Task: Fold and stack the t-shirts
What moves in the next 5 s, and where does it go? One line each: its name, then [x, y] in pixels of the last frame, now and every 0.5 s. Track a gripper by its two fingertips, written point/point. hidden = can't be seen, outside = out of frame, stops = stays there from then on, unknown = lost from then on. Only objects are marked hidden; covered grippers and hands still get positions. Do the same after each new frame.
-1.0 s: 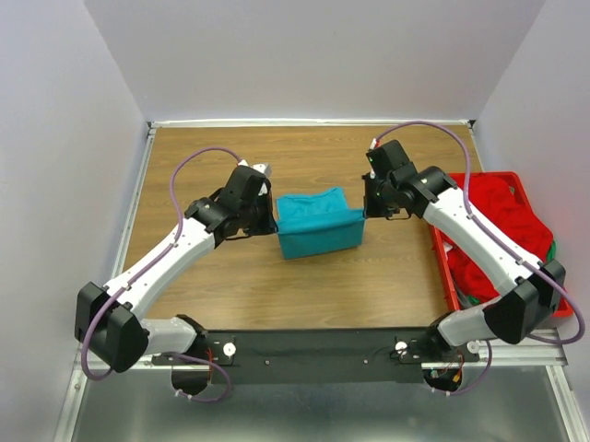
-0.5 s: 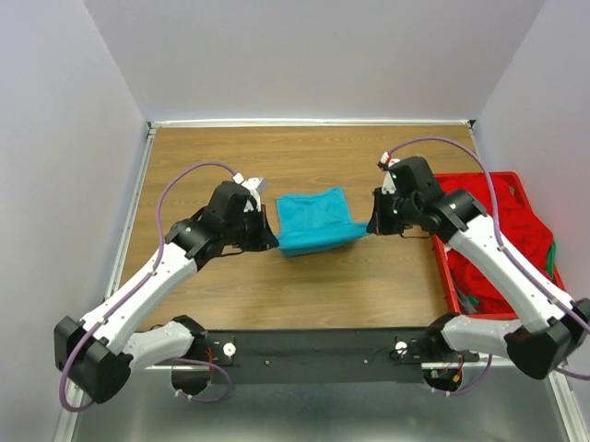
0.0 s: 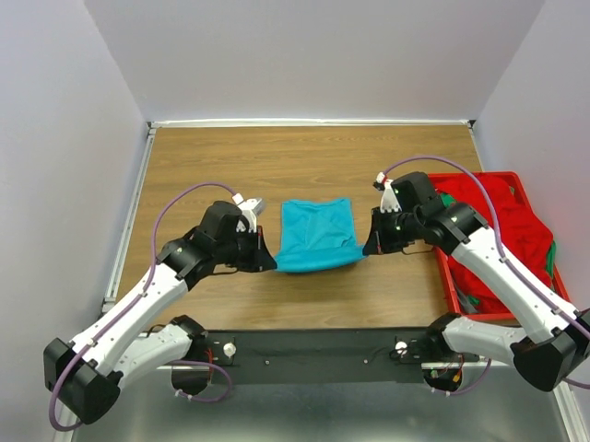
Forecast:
teal t-shirt: [319, 237] [320, 238] [322, 229] [321, 226] [320, 222] [319, 219] [316, 213] stops
robot's left gripper: [277, 265]/[277, 265] [282, 253]/[282, 253] [282, 214]/[282, 214] [281, 206]/[281, 206] [268, 203]/[285, 200] [292, 205]/[296, 205] [288, 191]/[290, 191] [287, 188]/[293, 187] [288, 239]/[290, 239] [278, 237]/[286, 235] [259, 217]/[270, 214]
robot's right gripper: [365, 251]/[365, 251] [365, 241]/[365, 241] [365, 211]/[365, 211] [356, 199]/[356, 199] [351, 200]/[361, 200] [342, 198]/[343, 198] [342, 192]/[343, 193] [346, 186]/[349, 188] [334, 237]/[336, 239] [333, 218]/[336, 220] [293, 232]/[297, 236]

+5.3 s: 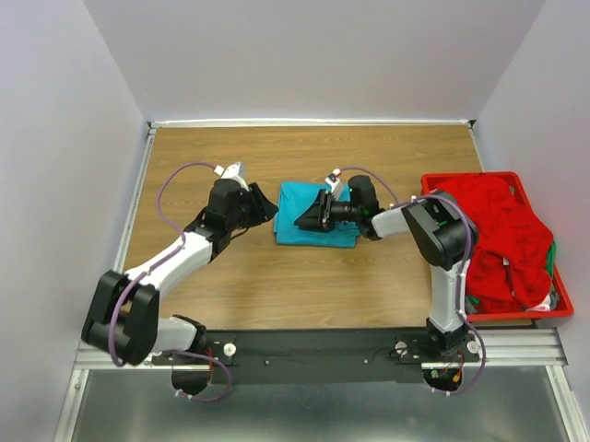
teal t-shirt: [316, 215] [317, 215] [318, 213] [320, 211] [320, 211] [321, 206] [373, 177] [419, 160] [456, 150] stops
robot's left gripper: [267, 211]/[277, 208] [293, 186]/[296, 185] [284, 187]/[287, 185] [238, 148]/[261, 142] [195, 178]/[223, 172] [197, 183]/[224, 178] [199, 188]/[226, 183] [203, 198]/[229, 193] [206, 203]/[231, 199] [200, 192]/[226, 187] [156, 171]/[189, 160]
robot's right gripper: [295, 223]/[299, 226] [336, 183]/[339, 185] [342, 187]/[347, 190] [353, 197]/[369, 200] [349, 221]/[363, 223] [352, 216]/[352, 216] [404, 172]/[404, 172] [460, 155]/[460, 155] [482, 149]/[498, 147] [471, 114]/[502, 118] [493, 126]/[532, 142]

